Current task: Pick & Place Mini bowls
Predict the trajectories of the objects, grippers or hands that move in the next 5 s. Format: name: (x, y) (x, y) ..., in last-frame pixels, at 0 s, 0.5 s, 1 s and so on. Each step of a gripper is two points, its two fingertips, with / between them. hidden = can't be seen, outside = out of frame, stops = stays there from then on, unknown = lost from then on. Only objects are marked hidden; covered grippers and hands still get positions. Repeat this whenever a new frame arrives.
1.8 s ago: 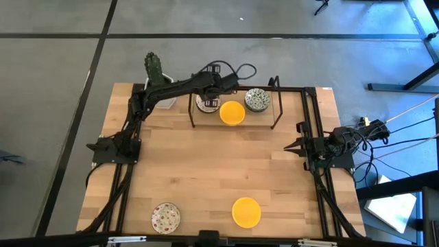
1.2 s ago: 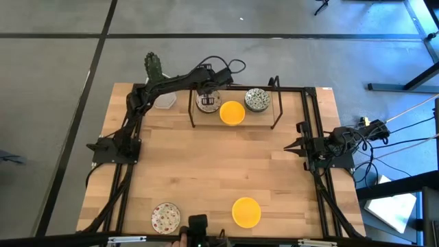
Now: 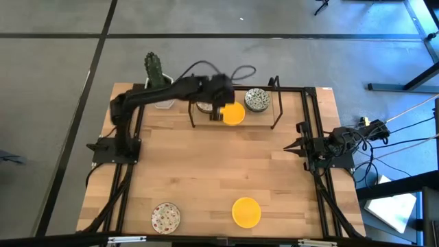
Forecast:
robot's left gripper: (225, 97)/(225, 97) (203, 144)/(203, 144) (196, 131)/(196, 131) (181, 124)/(181, 124) (175, 128)/(175, 128) (177, 120)/(177, 121) (171, 120)/(171, 120) (174, 122)/(174, 122) stops
robot's right gripper: (283, 151)/(283, 150) (283, 151)/(283, 150) (282, 147)/(282, 146) (281, 143)/(281, 142) (282, 141)/(282, 141) (280, 141)/(280, 141) (253, 156)/(253, 156) (245, 194)/(244, 192) (245, 208)/(241, 195) stops

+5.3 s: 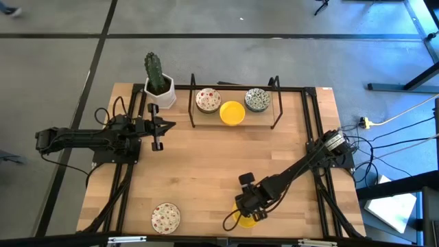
yellow mini bowl: (246, 213) (241, 179) (235, 145) (230, 110) (231, 110) (231, 109) (232, 109) (232, 110) stops
robot's right gripper: (244, 205)/(242, 199) (240, 193)/(239, 193) (230, 142)/(230, 142) (232, 100)/(232, 100) (232, 103)/(232, 103) (235, 98)/(235, 98) (236, 99)/(236, 98) (236, 101)/(236, 100) (235, 103)/(236, 102) (234, 100)/(236, 97) (237, 101)/(238, 101)

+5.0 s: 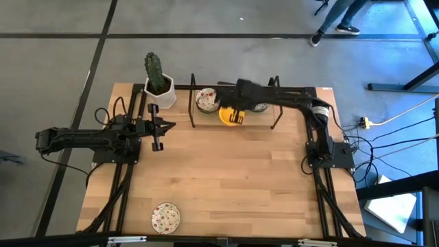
robot's left gripper: (176, 123)/(176, 123) (176, 123)/(176, 123) (176, 123)/(176, 123) (176, 123)/(176, 123) (176, 123)/(176, 123) (176, 123)/(176, 123) (176, 123)/(176, 123) (177, 124)/(177, 124) (181, 143)/(181, 143) (168, 185)/(168, 185) (167, 190)/(167, 194)
robot's right gripper: (237, 101)/(238, 101) (239, 106)/(239, 106) (236, 106)/(236, 106) (237, 99)/(237, 99) (240, 102)/(240, 101) (221, 109)/(221, 109) (242, 156)/(242, 156) (265, 160)/(265, 160) stops

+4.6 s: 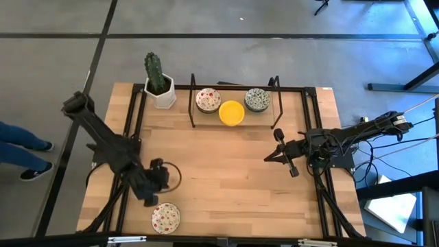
white bowl with red floral pattern: (165, 218) (165, 218) (165, 218) (165, 217) (176, 188) (195, 140) (214, 93) (212, 95) (211, 97) stops
robot's left gripper: (169, 187)/(169, 187) (168, 188)/(168, 193) (167, 199)/(167, 208) (167, 201)/(167, 209) (166, 206)/(166, 207) (200, 178)/(200, 178) (210, 82)/(211, 82) (213, 83)/(214, 84) (208, 87)/(208, 87) (205, 91)/(205, 91) (206, 90)/(206, 91)

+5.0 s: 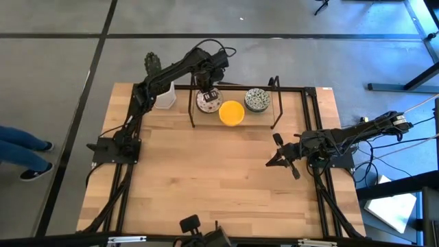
robot's left gripper: (206, 90)/(206, 91) (202, 86)/(202, 88) (202, 82)/(202, 82) (212, 83)/(212, 83) (210, 86)/(210, 86) (219, 100)/(219, 100) (217, 122)/(217, 122) (199, 136)/(199, 136) (173, 131)/(173, 131) (170, 135)/(170, 135) (173, 146)/(173, 146)
robot's right gripper: (266, 165)/(266, 165) (266, 165)/(266, 165) (266, 165)/(266, 165) (265, 166)/(265, 165) (265, 166)/(264, 166) (265, 166)/(264, 166) (265, 166)/(264, 166) (270, 156)/(269, 155) (285, 149)/(285, 149) (286, 151)/(286, 151) (278, 146)/(278, 146)

